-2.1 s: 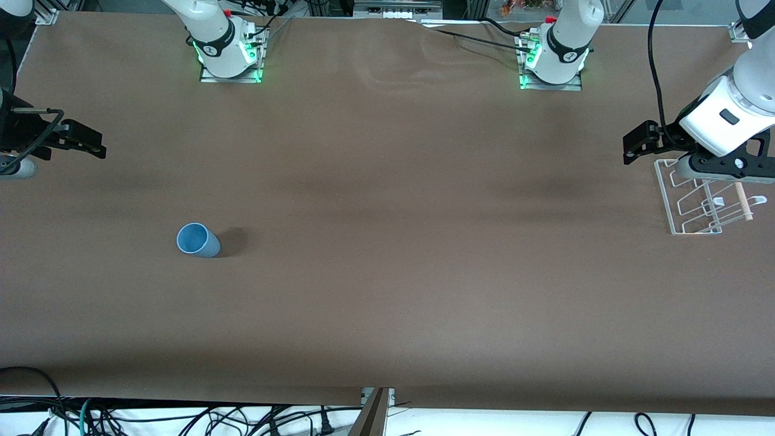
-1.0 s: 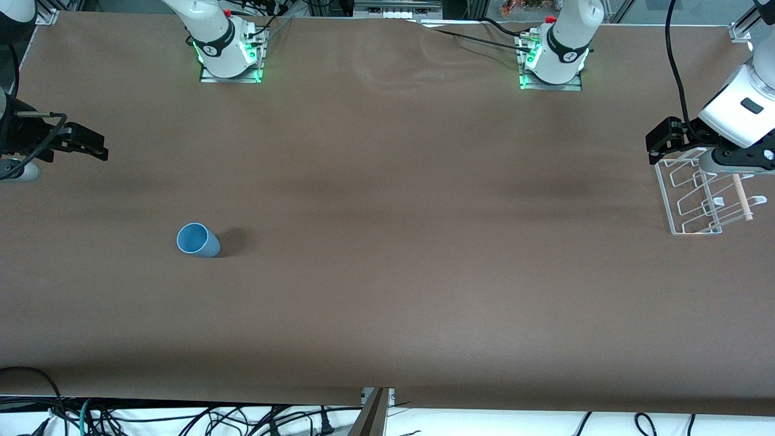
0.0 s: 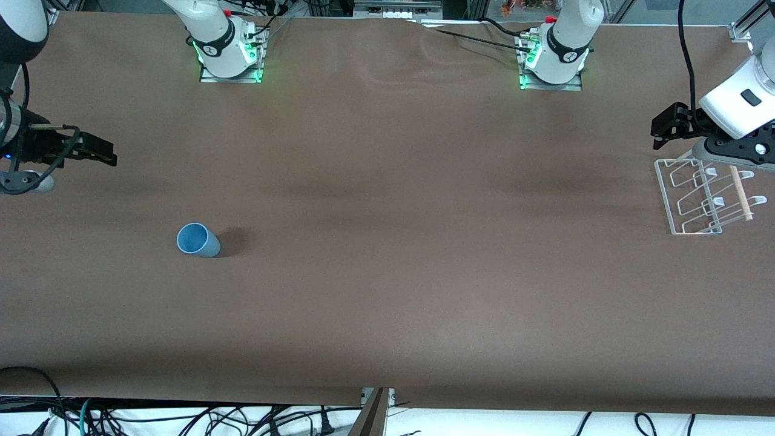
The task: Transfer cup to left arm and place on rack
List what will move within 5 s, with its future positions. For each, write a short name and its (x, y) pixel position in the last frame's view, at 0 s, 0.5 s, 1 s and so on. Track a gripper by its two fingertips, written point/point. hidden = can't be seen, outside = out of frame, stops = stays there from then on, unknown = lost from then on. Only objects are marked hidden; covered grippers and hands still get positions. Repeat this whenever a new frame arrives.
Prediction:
blue plastic cup: (199, 241) (199, 241) (199, 241) (199, 241) (199, 241) (199, 241) (199, 241) (227, 243) (268, 244) (341, 234) (412, 235)
robot's left gripper: (658, 145)/(715, 153) (644, 151)/(699, 162) (640, 159)/(696, 172) (652, 167)/(704, 178) (642, 166)/(696, 179) (645, 178)/(701, 191) stops
robot's right gripper: (65, 163)/(113, 161) (76, 191)/(120, 191) (103, 220)/(142, 219) (130, 233)/(166, 232) (146, 236)/(179, 236) (156, 237)/(188, 238) (176, 240)/(189, 240) (196, 245)/(198, 245) (252, 246)/(253, 245) (328, 238)/(329, 238) (396, 236)/(398, 236)

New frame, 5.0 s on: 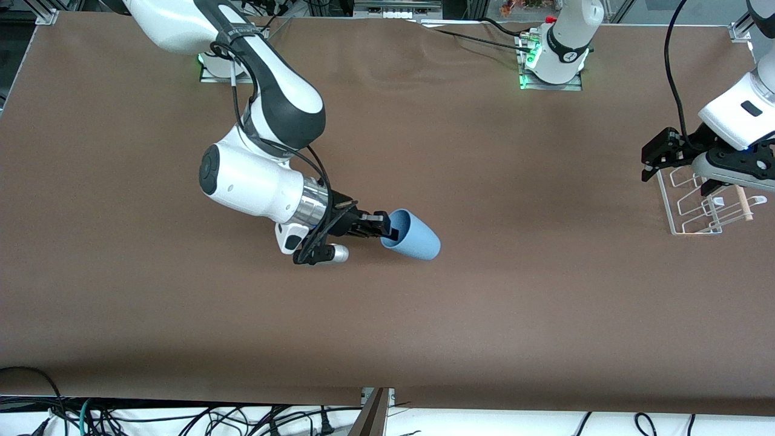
blue plastic cup: (411, 235) (426, 234) (443, 218) (445, 217) (446, 217) (445, 217) (443, 217) (440, 219) (443, 224) (484, 251) (559, 251)
robot's left gripper: (645, 177)/(701, 190) (631, 178)/(683, 193) (576, 178)/(626, 199) (543, 198)/(575, 236) (500, 202)/(515, 243) (480, 212)/(494, 253) (456, 215)/(466, 255) (447, 222)/(454, 251) (449, 226)/(457, 254) (484, 246)/(499, 275) (559, 242)/(575, 270)
robot's right gripper: (393, 237)/(395, 236) (410, 233)/(412, 233) (428, 217)/(429, 217) (429, 216)/(431, 216) (429, 216)/(430, 216) (429, 215)/(431, 215) (427, 216)/(429, 216) (425, 219)/(426, 219) (423, 216)/(431, 216) (368, 222)/(391, 225) (293, 242)/(316, 239)

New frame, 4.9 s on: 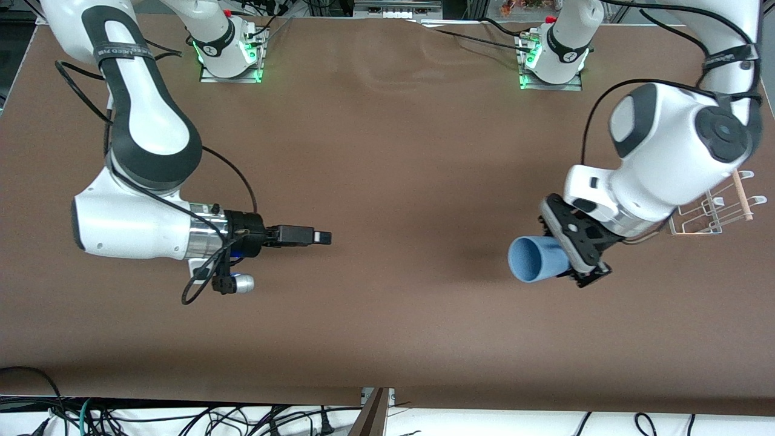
blue plastic cup: (540, 258) (621, 230) (674, 177) (712, 142) (723, 138) (730, 138) (726, 138) (722, 138) (722, 137) (723, 133) (710, 140)
robot's left gripper: (541, 248)/(558, 276) (620, 208)/(637, 233) (684, 149)/(701, 169) (723, 116)/(743, 133) (731, 112)/(754, 125) (738, 113)/(764, 125) (731, 114)/(757, 126) (730, 113)/(756, 125) (730, 110)/(755, 122) (735, 106)/(760, 118) (734, 106)/(759, 118)
robot's right gripper: (308, 240)/(330, 238) (214, 252)/(241, 242) (124, 247)/(165, 234) (53, 209)/(104, 200) (54, 160)/(103, 161) (61, 158)/(110, 160) stops

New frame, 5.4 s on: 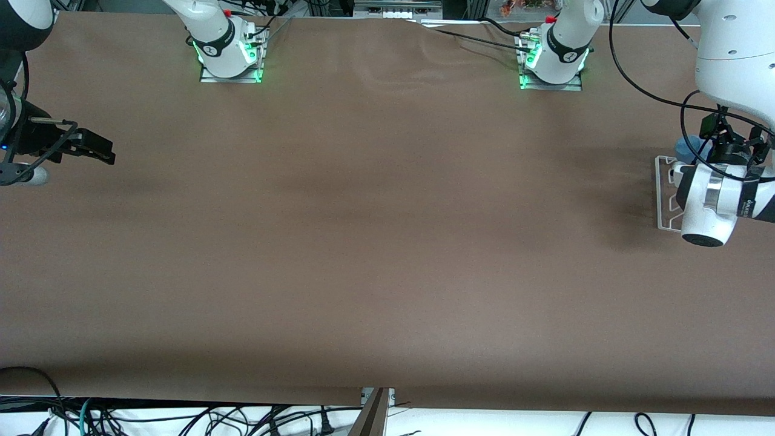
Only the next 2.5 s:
blue plastic cup: (700, 145) (691, 148) (682, 151) stops
robot's left gripper: (730, 105)/(763, 123) (727, 107)/(761, 124) (740, 101)/outside (730, 125)/outside (709, 134)/(763, 140) (660, 143)/(711, 141)

